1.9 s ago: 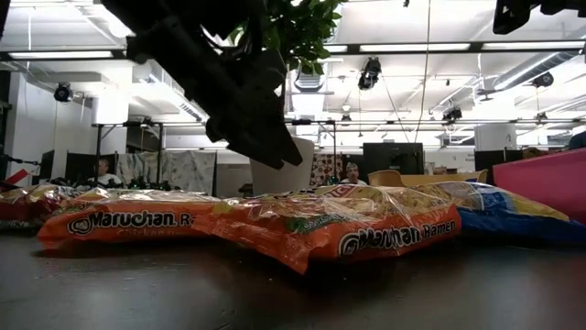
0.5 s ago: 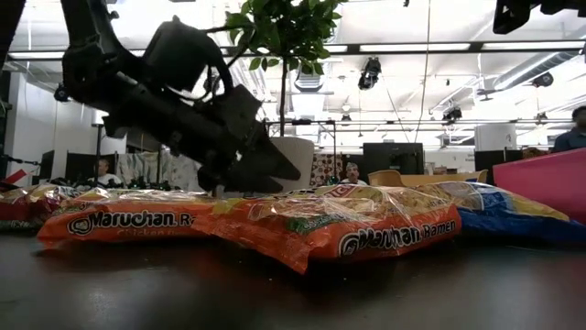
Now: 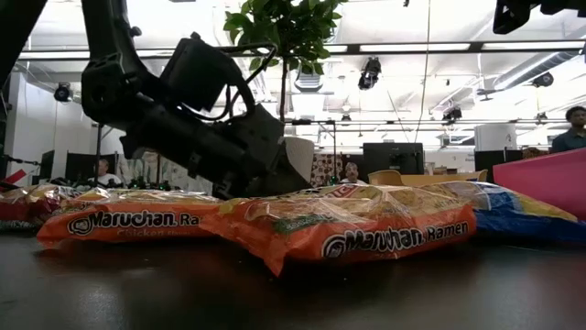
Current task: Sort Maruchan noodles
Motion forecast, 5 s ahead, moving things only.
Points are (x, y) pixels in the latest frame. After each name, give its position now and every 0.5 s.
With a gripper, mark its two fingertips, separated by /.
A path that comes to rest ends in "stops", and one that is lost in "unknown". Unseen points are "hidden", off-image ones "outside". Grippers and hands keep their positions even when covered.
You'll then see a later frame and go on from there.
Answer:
orange Maruchan ramen packet: hidden (331, 203) (328, 126) (241, 70) (82, 36) hidden hidden hidden hidden hidden hidden
left gripper: (295, 207)/(313, 192) (295, 198)/(304, 190) (297, 115)/(304, 110) outside outside outside outside outside outside outside outside

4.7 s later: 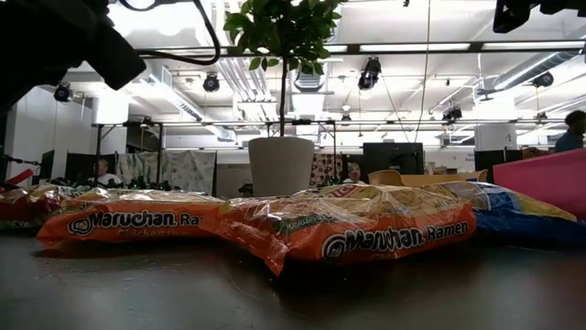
orange Maruchan ramen packet: hidden hidden hidden hidden hidden hidden (15, 93) (7, 115) (2, 115) (6, 112) (4, 127)

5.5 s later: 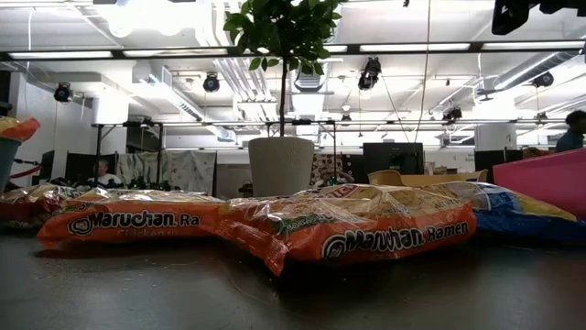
orange Maruchan ramen packet: (6, 130) (6, 130) (6, 130) (6, 130) (5, 131) (9, 129) (12, 126) (16, 124) (17, 132) stops
teal plastic bin: (2, 179) (2, 179) (2, 179) (2, 179) (2, 179) (5, 180) (9, 182) stops

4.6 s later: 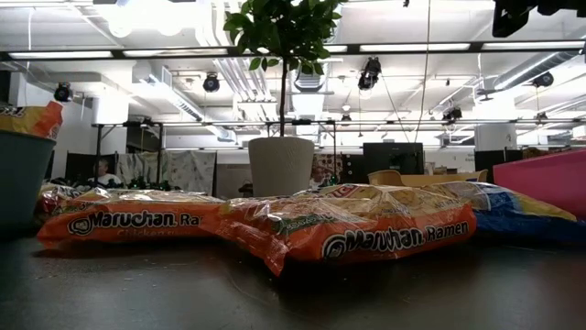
left gripper: outside outside outside (236, 77)/(239, 73) (236, 71)/(238, 67) (233, 47)/(235, 43) (233, 49)/(235, 45) (233, 51)/(234, 48) (233, 53)/(235, 49) (235, 57)/(238, 52) (270, 126)/(275, 122)
right gripper: outside outside outside (354, 93)/(358, 98) (341, 144)/(345, 148) (335, 195)/(341, 198) (337, 200)/(343, 203) (338, 199)/(345, 203) (353, 191)/(360, 193) (368, 168)/(374, 171) (390, 164)/(396, 167)

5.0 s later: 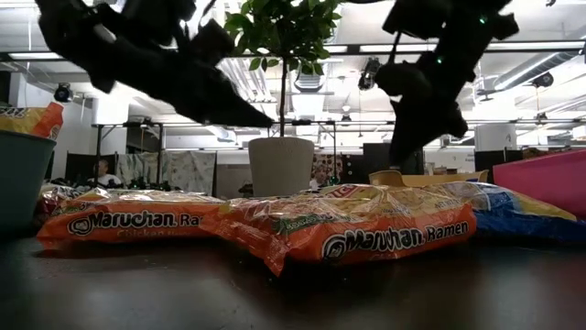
orange Maruchan ramen packet: (139, 217) (139, 217) (140, 216) (142, 210) (143, 202) (140, 205) (137, 210) (134, 216) stops
blue Maruchan ramen packet: hidden hidden hidden hidden hidden hidden hidden (322, 188) (335, 151) (348, 114) (427, 128)
left gripper: (270, 126)/(275, 122) (300, 161)/(303, 156) (298, 181)/(302, 175) (289, 203)/(295, 196) (283, 209)/(289, 201) (285, 206)/(290, 199) (288, 202)/(294, 196) (292, 198)/(298, 193) (276, 131)/(281, 126) (260, 64)/(265, 58) (259, 53)/(263, 49)
right gripper: (390, 164)/(396, 167) (392, 168)/(404, 176) (377, 173)/(405, 187) (368, 185)/(409, 198) (322, 185)/(381, 203) (315, 181)/(364, 200) (320, 177)/(352, 196) (325, 172)/(341, 192) (340, 134)/(352, 148) (355, 95)/(363, 103) (423, 110)/(432, 115)

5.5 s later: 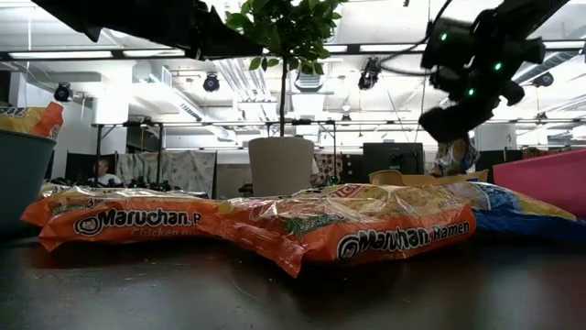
blue Maruchan ramen packet: (455, 155) (461, 180) (461, 188) hidden hidden hidden hidden hidden hidden hidden hidden
left gripper: (259, 54)/(263, 49) (258, 57)/(262, 52) (258, 58)/(262, 53) (259, 58)/(262, 53) (259, 59)/(263, 53) (258, 60)/(262, 55) (229, 105)/(235, 101) (173, 160)/(181, 157) (162, 193)/(169, 190) (159, 208)/(168, 205) (223, 197)/(230, 193)
right gripper: (445, 139)/(457, 141) (452, 167)/(464, 168) (449, 177)/(465, 178) (429, 137)/(440, 138) (409, 97)/(414, 99) (411, 70)/(414, 77) (423, 56)/(426, 64) stops

